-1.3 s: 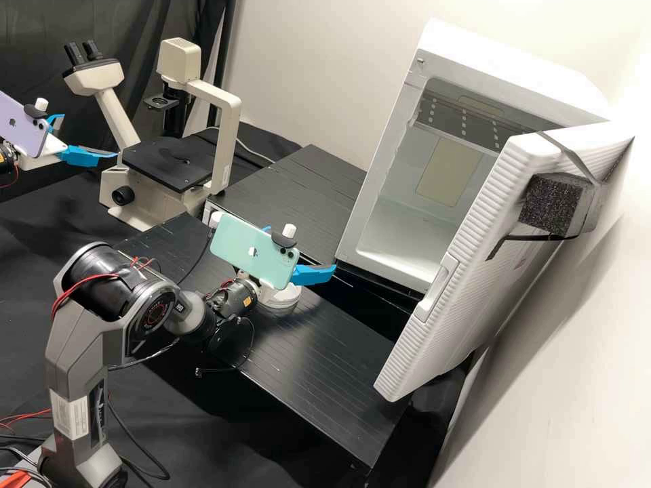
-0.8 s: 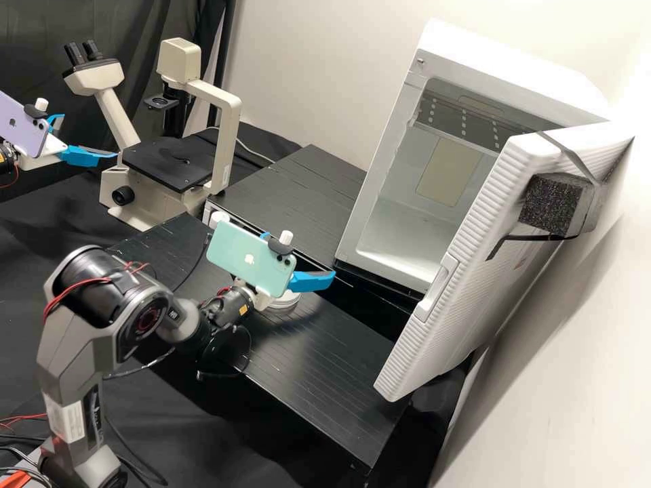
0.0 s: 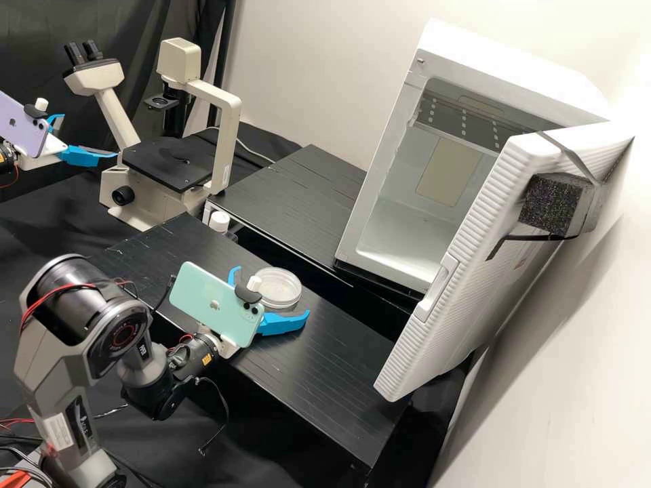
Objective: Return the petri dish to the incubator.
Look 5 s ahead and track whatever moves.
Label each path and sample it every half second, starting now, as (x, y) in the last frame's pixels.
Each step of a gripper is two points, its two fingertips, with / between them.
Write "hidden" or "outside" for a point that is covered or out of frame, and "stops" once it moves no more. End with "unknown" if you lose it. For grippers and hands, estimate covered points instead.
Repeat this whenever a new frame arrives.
clear petri dish: (276, 289) (276, 289) (276, 289) (279, 288) (281, 288) (348, 287) (418, 258) (430, 253) (438, 253) (437, 249) (436, 247)
robot's right gripper: (304, 316)/(240, 274) (294, 308)/(251, 281) (295, 308)/(252, 281) (296, 306)/(254, 279) (299, 306)/(257, 279) (360, 309)/(319, 273) (431, 278)/(393, 244) (450, 269)/(413, 239) (456, 270)/(420, 241) (455, 265)/(419, 237) (451, 261)/(415, 234)

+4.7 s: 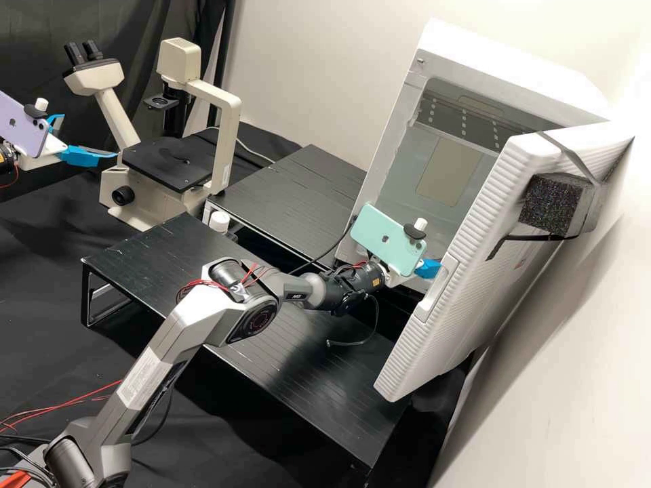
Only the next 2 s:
robot's right gripper: (453, 263)/(417, 236) (457, 269)/(404, 228) (454, 271)/(401, 230) (438, 270)/(384, 220) (411, 268)/(349, 211)

